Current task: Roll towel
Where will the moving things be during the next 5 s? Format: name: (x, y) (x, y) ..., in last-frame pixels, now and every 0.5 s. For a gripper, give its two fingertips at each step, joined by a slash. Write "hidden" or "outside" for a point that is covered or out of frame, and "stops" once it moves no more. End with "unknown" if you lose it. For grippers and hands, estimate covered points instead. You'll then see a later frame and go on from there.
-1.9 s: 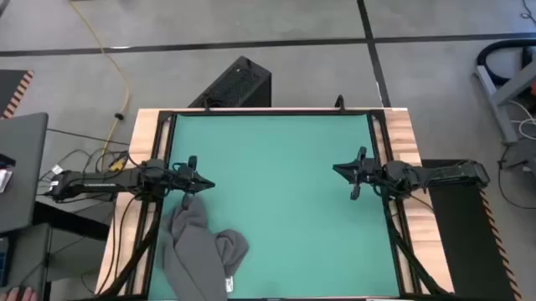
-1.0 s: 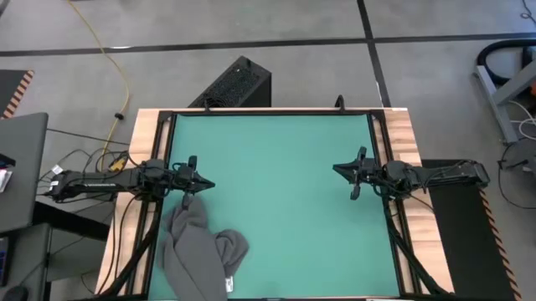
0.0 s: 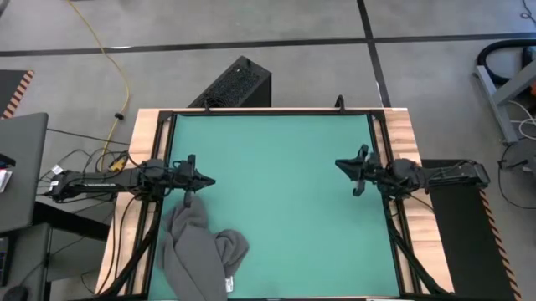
robot's left gripper: (215, 182)/(215, 182) (208, 194)/(208, 195) (205, 206)/(201, 213) (185, 232)/(182, 239) (171, 231)/(169, 238) (170, 229)/(169, 236) (168, 232)/(166, 239) (173, 233)/(172, 240) (171, 234)/(170, 241) (172, 241)/(171, 247) (174, 243)/(174, 243)
robot's right gripper: (334, 164)/(334, 161) (335, 166)/(335, 164) (328, 178)/(328, 171) (325, 181)/(325, 171) stops

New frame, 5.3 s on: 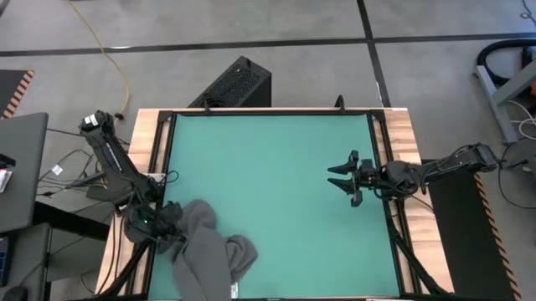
grey towel: (209, 255) (235, 226) (244, 216) (236, 232) (233, 215) (233, 202) (235, 211) (237, 220) stops
robot's left gripper: (187, 240)/(187, 240) (209, 193)/(209, 193) (207, 239)/(207, 239) (198, 278)/(198, 278) (211, 201)/(211, 201) (205, 140)/(205, 140) (196, 247)/(196, 247) (199, 268)/(199, 268) (202, 263)/(202, 263) (199, 258)/(199, 258) (198, 248)/(198, 248)
robot's right gripper: (327, 179)/(326, 169) (323, 179)/(323, 168) (279, 185)/(280, 171) (244, 216)/(237, 204) (256, 236)/(246, 225) (254, 219)/(249, 205) (262, 202)/(258, 189) (256, 227)/(249, 215) (245, 234)/(238, 224) (242, 230)/(235, 220) (242, 228)/(235, 218)

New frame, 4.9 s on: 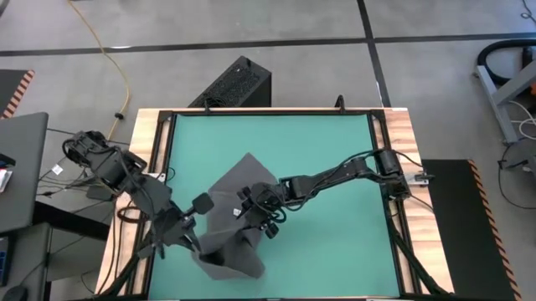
grey towel: (237, 218) (236, 217) (235, 217) (235, 217) (236, 217) (241, 212) (262, 182) (272, 142) (278, 98) (276, 87) (268, 136)
robot's left gripper: (199, 251)/(199, 251) (191, 251)/(191, 251) (190, 253)/(190, 253) (190, 253)/(190, 253) (190, 253)/(190, 253) (203, 235)/(203, 235) (213, 187)/(213, 187) (226, 109)/(226, 109) (197, 10)/(197, 10) (186, 27)/(186, 27) (193, 141)/(193, 141)
robot's right gripper: (242, 229)/(236, 219) (238, 217)/(233, 206) (240, 212)/(235, 202) (240, 210)/(236, 200) (236, 210)/(233, 204) (236, 196)/(236, 196) (274, 136)/(274, 136) (323, 68)/(323, 67) (361, 9)/(361, 9) (367, 17)/(368, 17) (328, 106)/(328, 106)

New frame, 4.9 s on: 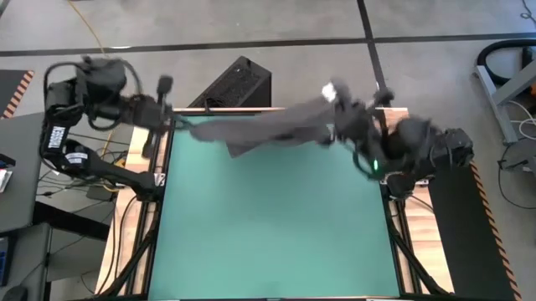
grey towel: (268, 128) (269, 170) (268, 191) (266, 212) (266, 197) (273, 154) (276, 116) (260, 101) (257, 128) (268, 122) (270, 114)
robot's left gripper: (194, 126)/(194, 126) (213, 193)/(213, 193) (203, 248)/(203, 248) (211, 203)/(211, 203) (218, 172)/(218, 172) (215, 110)/(215, 110) outside (201, 33)/(201, 33) (184, 150)/(184, 150) (206, 67)/(206, 67) outside
robot's right gripper: (332, 89)/(332, 89) (320, 166)/(320, 166) (323, 228)/(323, 228) (293, 180)/(293, 180) (298, 142)/(298, 142) (336, 83)/(336, 83) outside (354, 14)/(354, 13) (329, 112)/(329, 112) (339, 64)/(339, 64) outside

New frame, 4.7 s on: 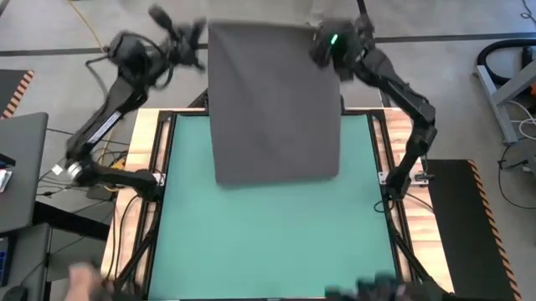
grey towel: (274, 104) (267, 121) (261, 139) (256, 160) (253, 176) (254, 177) stops
robot's left gripper: (200, 16)/(200, 16) outside (175, 105)/(175, 105) (183, 168)/(183, 168) (168, 167)/(168, 167) (196, 153)/(196, 153) (222, 143)/(222, 143) (214, 130)/(214, 130) (215, 131)/(215, 131) (216, 125)/(216, 125) (215, 121)/(215, 121)
robot's right gripper: (339, 26)/(339, 26) outside (323, 77)/(323, 77) (288, 172)/(289, 172) (280, 191)/(280, 191) (307, 167)/(307, 167) (319, 162)/(319, 162) (319, 165)/(319, 165) (317, 163)/(317, 163) (314, 159)/(314, 159) (316, 158)/(316, 158)

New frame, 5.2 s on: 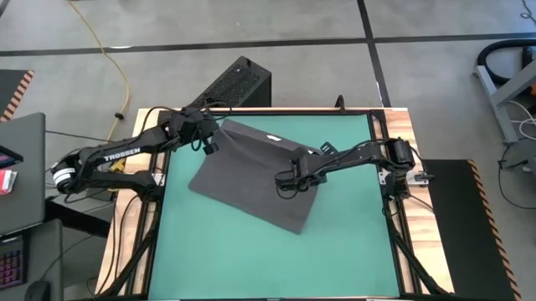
grey towel: (257, 175) (257, 175) (257, 175) (257, 175) (257, 175) (257, 175) (257, 175) (258, 175) (264, 179) (273, 187) (282, 194)
robot's left gripper: (215, 121)/(215, 121) (220, 122)/(220, 122) (224, 121)/(225, 126) (223, 124)/(225, 132) (215, 174)/(212, 182) (208, 194)/(204, 202) (210, 191)/(207, 198) (215, 191)/(213, 199) (223, 202)/(220, 210) (226, 221)/(221, 229) (226, 215)/(221, 227)
robot's right gripper: (315, 157)/(316, 157) (315, 155)/(316, 154) (312, 155)/(318, 151) (301, 164)/(306, 158) (293, 201)/(295, 193) (288, 233)/(288, 221) (282, 238)/(281, 225) (288, 227)/(289, 219) (304, 228)/(304, 228) (323, 244)/(323, 244) (323, 245)/(323, 244)

